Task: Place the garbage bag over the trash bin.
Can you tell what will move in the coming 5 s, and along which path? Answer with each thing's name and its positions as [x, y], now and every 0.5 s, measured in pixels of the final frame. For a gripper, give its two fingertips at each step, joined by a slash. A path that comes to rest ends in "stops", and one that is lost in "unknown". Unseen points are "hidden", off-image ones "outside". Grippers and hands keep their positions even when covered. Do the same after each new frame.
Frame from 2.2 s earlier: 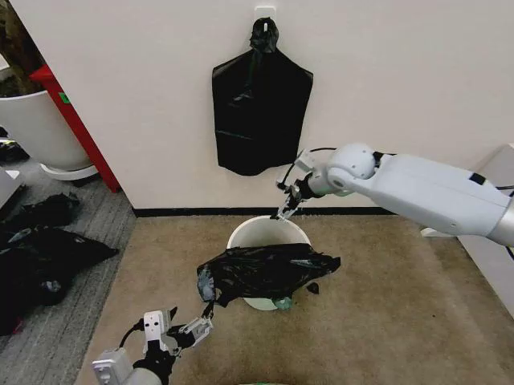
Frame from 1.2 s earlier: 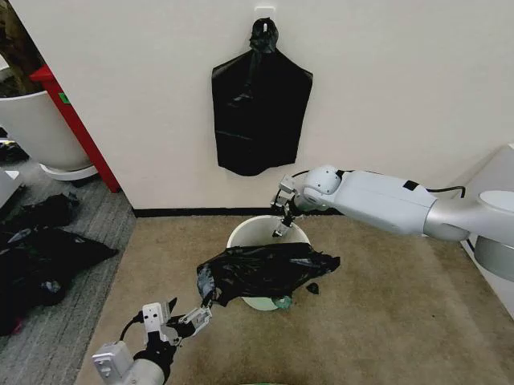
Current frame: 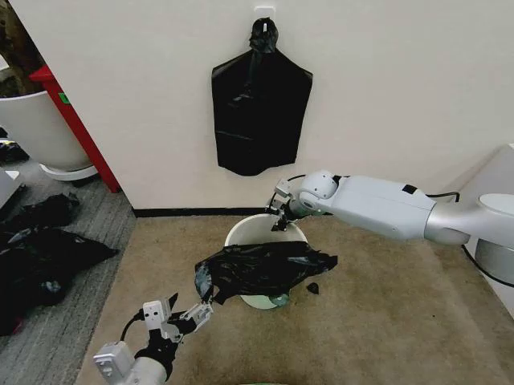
pale green trash bin: [267, 261] [267, 252] [283, 230] [289, 227] [285, 241] [279, 257] [278, 265] [283, 267] stops
black garbage bag: [261, 269] [260, 264] [271, 240] [273, 227] [266, 234] [261, 253] [261, 261] [266, 263] stops
robot's left gripper: [178, 295]/[211, 288] [178, 293]/[211, 286] [175, 287]/[208, 279] [163, 276]/[195, 265] [151, 257]/[181, 244] [152, 253]/[181, 241] [152, 255]/[182, 242] [159, 259]/[189, 246] [163, 257]/[194, 246] [167, 241]/[200, 239] [184, 237]/[216, 237]
robot's right gripper: [273, 227]/[272, 228] [277, 221]/[277, 221] [306, 212]/[306, 212] [326, 217]/[326, 217] [321, 248]/[321, 248] [312, 264]/[312, 264] [311, 273]/[311, 272] [318, 279]/[316, 277] [331, 270]/[312, 261] [344, 242]/[310, 238] [340, 234]/[306, 231]

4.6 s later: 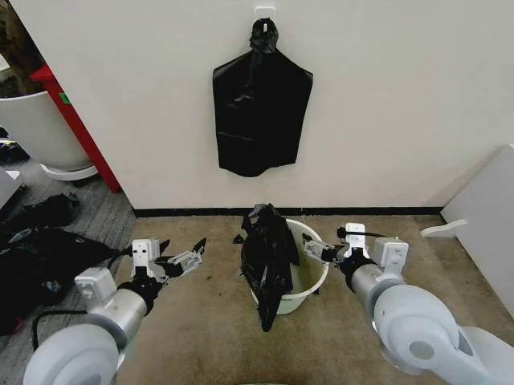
black garbage bag: [268, 261] [268, 261] [268, 261] [268, 261] [268, 261] [268, 261] [268, 261] [268, 261] [268, 260] [265, 259] [259, 257]
robot's left gripper: [169, 242]/[203, 240] [183, 228]/[215, 227] [205, 220]/[235, 218] [213, 241]/[243, 241] [222, 244]/[251, 244] [228, 247]/[256, 247] [232, 252]/[260, 253] [234, 256]/[261, 258] [242, 259]/[258, 260] [248, 263]/[249, 263] [238, 248]/[239, 248]
robot's right gripper: [339, 236]/[305, 234] [346, 226]/[311, 224] [353, 219]/[318, 216] [355, 221]/[321, 216] [355, 222]/[321, 216] [355, 221]/[321, 216] [353, 225]/[319, 219] [353, 230]/[319, 224] [353, 231]/[319, 225] [355, 231]/[321, 225] [368, 214]/[332, 207]

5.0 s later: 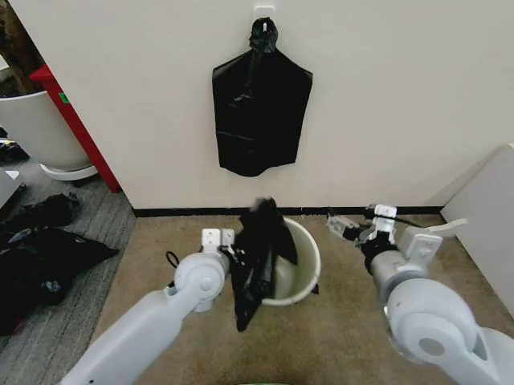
pale green trash bin: [278, 261] [267, 225] [265, 249] [265, 248] [264, 242] [265, 237] [268, 239] [271, 238] [270, 234] [265, 229] [257, 229]
black garbage bag: [259, 257] [246, 224] [243, 247] [243, 245] [243, 238] [244, 232] [248, 232] [248, 230] [247, 227] [247, 221] [251, 214]
robot's left gripper: [238, 248]/[239, 248] [225, 213]/[225, 213] [222, 234]/[222, 234] [223, 259]/[223, 259] [223, 231]/[223, 231] [222, 222]/[222, 222] [225, 222]/[225, 222] [226, 220]/[226, 220] [225, 218]/[225, 218] [221, 213]/[221, 213] [212, 216]/[212, 216]
robot's right gripper: [368, 214]/[332, 207] [345, 205]/[310, 202] [333, 206]/[299, 206] [338, 205]/[303, 205] [306, 199]/[275, 202] [285, 225]/[256, 228] [265, 225]/[235, 229] [257, 223]/[241, 224] [255, 223]/[255, 223] [277, 212]/[277, 212] [310, 206]/[310, 206]

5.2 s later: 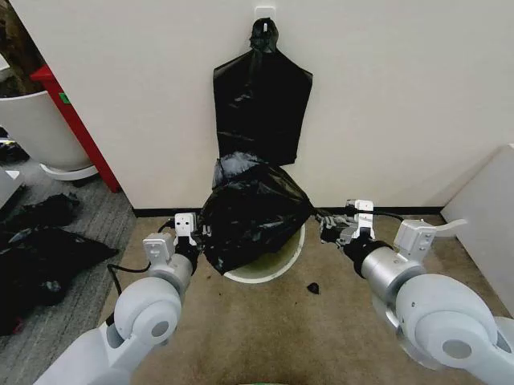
pale green trash bin: [254, 229] [256, 229] [263, 233] [263, 230] [263, 228] [263, 226] [260, 219] [261, 213] [261, 208] [259, 204] [259, 205]
black garbage bag: [253, 212] [249, 211] [257, 217] [257, 213] [258, 211] [259, 209] [262, 205] stops
robot's left gripper: [209, 218]/[209, 218] [212, 218]/[212, 218] [219, 218]/[219, 218] [218, 210]/[218, 210] [218, 210]/[218, 210] [218, 209]/[218, 209] [214, 205]/[214, 205] [215, 200]/[216, 200] stops
robot's right gripper: [314, 209]/[314, 209] [334, 206]/[333, 206] [315, 185]/[300, 187] [319, 199]/[289, 205] [310, 199]/[297, 201] [305, 201]/[305, 201] [327, 196]/[327, 196] [331, 211]/[331, 211] [322, 221]/[322, 221] [325, 216]/[322, 216] [364, 186]/[340, 187]

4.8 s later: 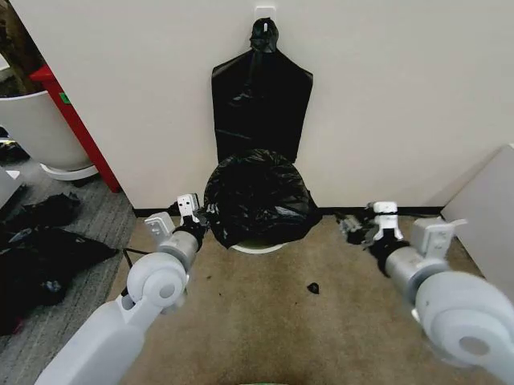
pale green trash bin: [258, 202] [263, 205] [283, 197] [285, 197] [288, 198] [286, 198] [282, 198] [277, 197] [273, 196] [273, 200] [267, 206]
black garbage bag: [260, 201] [265, 203] [284, 196] [286, 196] [288, 196] [286, 199] [282, 204] [278, 205] [276, 202] [275, 203] [269, 209]
robot's left gripper: [217, 198]/[217, 198] [218, 194]/[219, 194] [239, 182]/[240, 182] [245, 184]/[245, 184] [245, 183]/[246, 183] [245, 183]/[245, 183] [242, 182]/[242, 182] [233, 182]/[233, 182] [231, 187]/[231, 187] [233, 194]/[233, 194] [226, 202]/[226, 202]
robot's right gripper: [355, 211]/[340, 211] [330, 188]/[298, 202] [319, 209]/[290, 232] [308, 209]/[280, 232] [299, 214]/[285, 224] [291, 223]/[291, 223] [273, 259]/[273, 259] [288, 258]/[288, 258] [298, 250]/[298, 250] [302, 245]/[301, 246] [298, 247]/[283, 261]

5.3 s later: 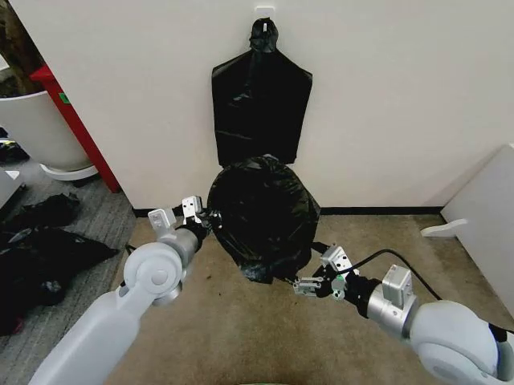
pale green trash bin: [262, 213] [257, 217] [252, 220] [251, 223] [252, 224] [253, 224] [255, 222] [257, 221] [260, 226] [263, 235] [267, 243]
black garbage bag: [263, 217] [258, 222] [253, 227] [253, 231] [255, 233] [255, 232] [257, 229] [259, 228] [261, 233] [264, 241] [267, 249]
robot's left gripper: [221, 209]/[221, 208] [217, 219]/[218, 219] [212, 224]/[212, 224] [210, 224]/[211, 224] [213, 225]/[213, 225] [214, 225]/[214, 225] [214, 225]/[214, 225] [218, 224]/[218, 224] [212, 225]/[212, 225] [209, 235]/[209, 235] [228, 236]/[228, 236]
robot's right gripper: [303, 244]/[279, 267] [314, 205]/[283, 214] [325, 204]/[318, 183] [317, 212]/[310, 196] [311, 208]/[306, 200] [304, 206]/[304, 206] [314, 205]/[314, 205] [315, 213]/[315, 213] [322, 211]/[314, 207] [331, 201]/[303, 205] [301, 229]/[291, 234]

